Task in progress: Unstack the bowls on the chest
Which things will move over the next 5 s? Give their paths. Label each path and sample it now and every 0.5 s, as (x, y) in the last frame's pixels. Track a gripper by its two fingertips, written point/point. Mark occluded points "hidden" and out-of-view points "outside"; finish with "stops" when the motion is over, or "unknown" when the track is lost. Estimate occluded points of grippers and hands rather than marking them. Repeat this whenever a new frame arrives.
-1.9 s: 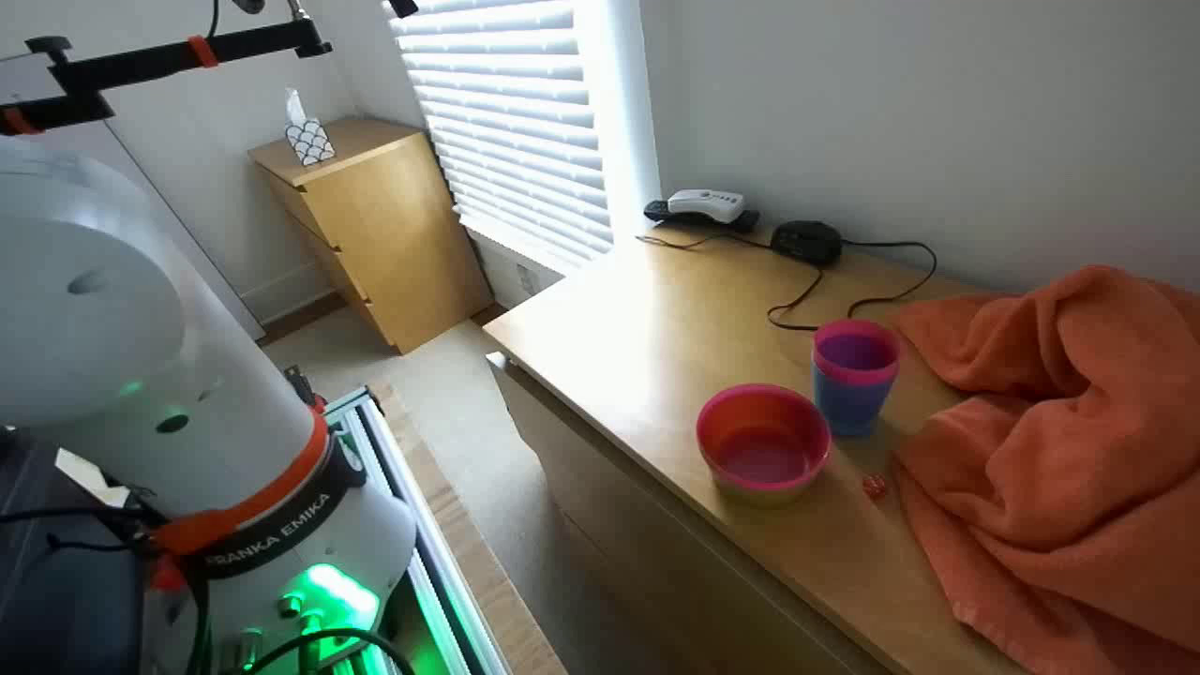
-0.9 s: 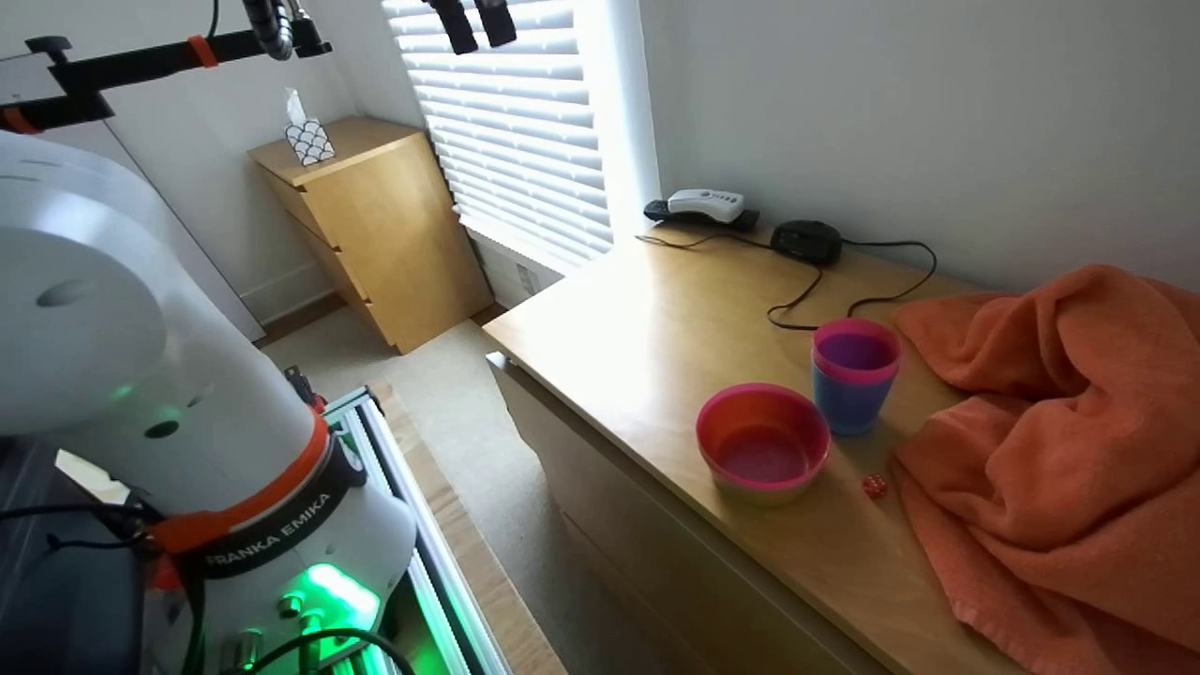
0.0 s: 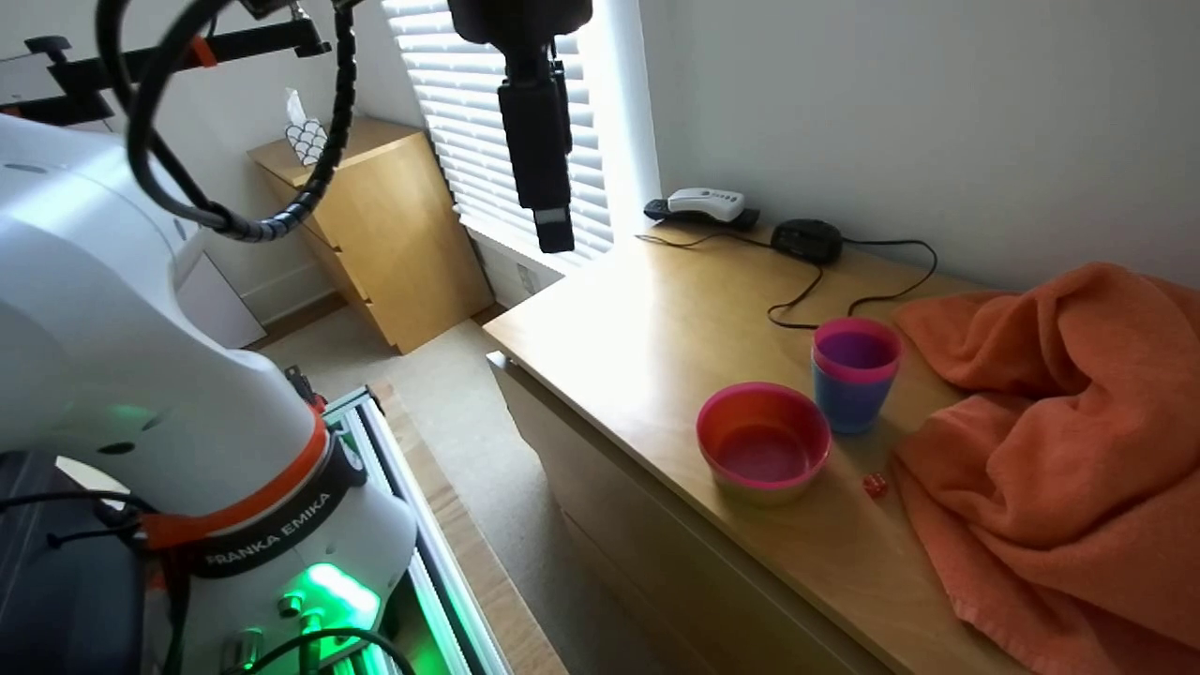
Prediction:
green plastic bowl: (763, 450) (763, 450) (763, 450) (763, 450) (763, 450) (763, 450) (763, 450) (765, 449) (772, 446) (779, 444) (780, 433)
gripper: (561, 251)/(558, 191) (557, 305)/(565, 237) (579, 421)/(605, 332) (595, 445)/(622, 354) (637, 464)/(664, 373) (689, 481)/(713, 394) (725, 486)/(746, 412) (739, 485)/(750, 446) (744, 498)/(756, 454) (756, 479)/(758, 474) (737, 456)/(738, 451)

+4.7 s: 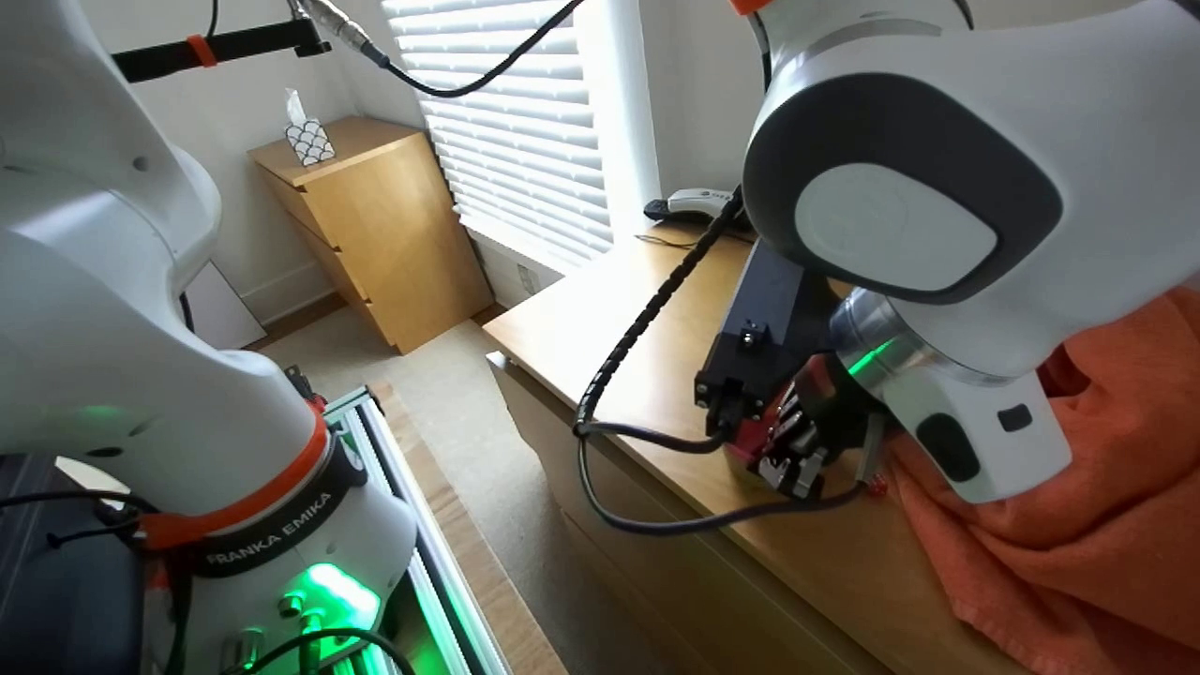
pink plastic bowl: (782, 433) (778, 414) (774, 396) (767, 388) (765, 390) (735, 360) (705, 330) (675, 303) (654, 325) (635, 346) (645, 364)
green plastic bowl: (782, 443) (778, 424) (774, 405) (767, 398) (765, 399) stops
gripper: (755, 475)/(756, 470) (732, 446)/(733, 441) (753, 445)/(754, 441) (746, 441)/(748, 434) (743, 436)/(744, 434) (741, 404)/(741, 402) (735, 383)/(735, 381) (675, 331)/(675, 329) (633, 338)/(633, 337) (641, 371)/(640, 369) (659, 386)/(655, 376)

